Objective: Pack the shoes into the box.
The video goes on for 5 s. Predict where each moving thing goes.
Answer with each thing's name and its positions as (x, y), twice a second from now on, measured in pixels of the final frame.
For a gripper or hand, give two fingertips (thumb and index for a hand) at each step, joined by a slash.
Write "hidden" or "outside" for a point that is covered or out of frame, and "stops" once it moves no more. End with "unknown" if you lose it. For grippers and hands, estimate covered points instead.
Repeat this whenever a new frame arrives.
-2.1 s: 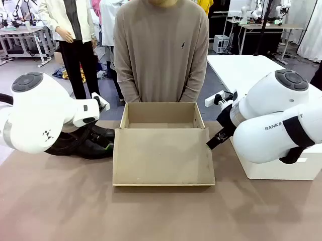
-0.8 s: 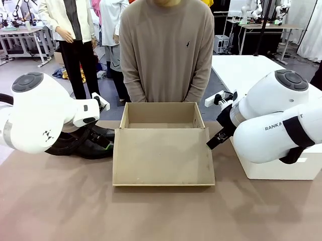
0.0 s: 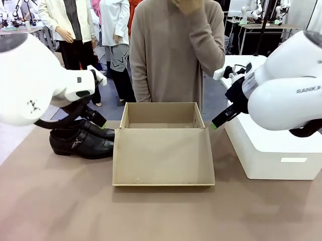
white tissue paper: hidden hidden (284, 103) (284, 103) (284, 103) (283, 100) (275, 84) (253, 49) (218, 75) (183, 108) (168, 126)
hand on the left: outside outside outside outside outside outside (194, 92)/(195, 99) (215, 67)/(234, 87) (188, 77)/(199, 90) (158, 86)/(160, 98) (165, 82)/(160, 107)
hand on the right: (177, 2)/(172, 0) (190, 20)/(173, 36) (174, 103)/(171, 110) outside (214, 87)/(217, 94) (279, 108)/(288, 109) (271, 76)/(282, 79) outside outside (192, 107)/(195, 115) (193, 111)/(196, 120)
robot's left gripper: (103, 127)/(86, 116) (101, 116)/(84, 104) (94, 115)/(83, 100) (81, 111)/(75, 96) (79, 114)/(73, 100) (79, 113)/(72, 99) (79, 113)/(72, 99) (74, 112)/(68, 97) (59, 104)/(61, 88) (53, 105)/(62, 90) (53, 105)/(63, 91)
robot's right gripper: (230, 117)/(213, 127) (237, 108)/(220, 119) (239, 98)/(228, 111) (243, 96)/(238, 110) (247, 96)/(241, 109) stops

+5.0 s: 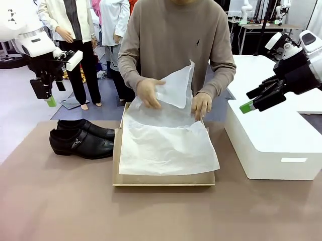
white tissue paper: (168, 126) (169, 130) (169, 135) (169, 138) (167, 140) (168, 141) (166, 140) (165, 143) stops
hand on the left: (165, 82)/(160, 107) (151, 85)/(147, 91) (139, 92)/(133, 101) (147, 95)/(138, 106) (154, 97)/(150, 106) (160, 115)/(156, 123) (157, 122)/(152, 130) (170, 123)/(167, 132) (153, 126)/(148, 135) (149, 107)/(145, 117) (145, 107)/(141, 114)
hand on the right: (193, 111)/(196, 120) (198, 106)/(204, 114) (198, 102)/(207, 110) (180, 98)/(184, 102) (160, 97)/(158, 101) outside (152, 124)/(156, 134) (143, 136)/(147, 161) (141, 133)/(148, 161) (157, 103)/(158, 116) (171, 103)/(170, 109)
robot's left gripper: (53, 105)/(63, 91) (53, 105)/(64, 90) (58, 105)/(67, 93) (65, 114)/(73, 102) (65, 115)/(72, 104) (66, 116)/(73, 105) (68, 115)/(75, 105) (71, 116)/(77, 106) (73, 118)/(79, 108) (73, 120)/(79, 111) (74, 121)/(79, 113)

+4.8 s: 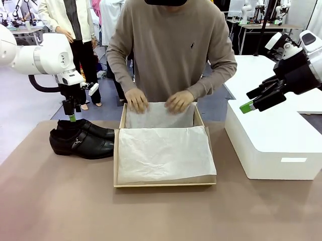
black leather shoe: (87, 132) (87, 132) (87, 132) (87, 132) (87, 132) (87, 132) (87, 132) (87, 131) (87, 130) (84, 124) (81, 114)
hand on the left: (148, 105)/(143, 113) (141, 109)/(139, 116) (144, 72)/(142, 81) (141, 92)/(138, 99) outside outside outside outside outside outside outside
hand on the right: (167, 102)/(166, 107) (178, 105)/(177, 112) (191, 94)/(197, 99) (198, 109)/(203, 113) outside outside outside outside outside outside outside
robot's left gripper: (73, 121)/(79, 112) (74, 122)/(80, 113) (74, 125)/(80, 117) (74, 124)/(80, 116) (74, 119)/(80, 111) (73, 121)/(80, 113) (73, 125)/(80, 117) (74, 129)/(80, 122) (77, 127)/(79, 125) (78, 125)/(78, 125) (74, 117)/(75, 117)

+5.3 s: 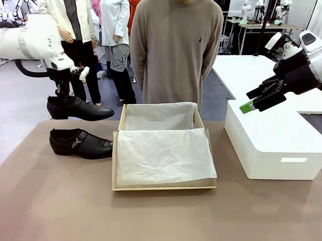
black leather shoe: (78, 109) (84, 101) (93, 98) (100, 101) (102, 101) (114, 102) (136, 104) (150, 106) (153, 107) (155, 108) (157, 110)
robot's left gripper: (69, 106)/(69, 106) (65, 93)/(65, 93) (82, 93)/(82, 92) (86, 97)/(86, 96) (87, 97)/(87, 97) (101, 94)/(101, 94) (123, 97)/(123, 97) (137, 102)/(137, 101) (139, 103)/(139, 102) (140, 103)/(140, 103) (144, 105)/(144, 105)

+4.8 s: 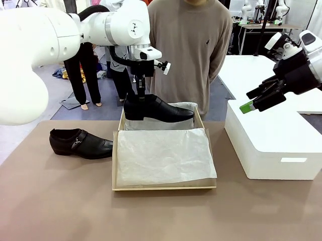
black leather shoe: (156, 109) (159, 112) (158, 114) (158, 119) (158, 122) (157, 125) (156, 128) stops
robot's left gripper: (143, 104)/(143, 104) (146, 107)/(146, 106) (146, 109)/(146, 108) (146, 113)/(146, 113) (145, 117)/(145, 117) (145, 119)/(145, 117) (144, 115)/(144, 109) (139, 108)/(140, 101) (143, 109)/(144, 102) (143, 109)/(144, 102) (129, 106)/(131, 97)

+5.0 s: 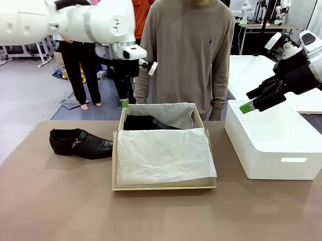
black leather shoe: (156, 128) (156, 127) (156, 127) (157, 126) (159, 124) stops
hand on the left: outside outside (144, 129)/(140, 136) (143, 123)/(136, 130) (139, 113)/(129, 121) (136, 103)/(122, 111) (136, 110)/(130, 118) (136, 118)/(134, 127) (144, 125)/(139, 133) (150, 125)/(141, 130) (146, 109)/(140, 113)
hand on the right: outside outside (166, 128)/(166, 135) (167, 123)/(168, 132) (170, 116)/(170, 126) (173, 109)/(173, 120) (183, 106)/(190, 109) (185, 113)/(194, 117) (172, 119)/(180, 128) (170, 122)/(177, 130) (193, 120)/(198, 124)
robot's left gripper: (129, 106)/(131, 97) (91, 111)/(99, 100) (76, 111)/(84, 100) (78, 111)/(86, 100) (78, 111)/(86, 100) (74, 110)/(81, 99) (60, 113)/(67, 101) (64, 121)/(70, 108) (65, 121)/(71, 108) (65, 127)/(71, 115) (68, 132)/(74, 120)

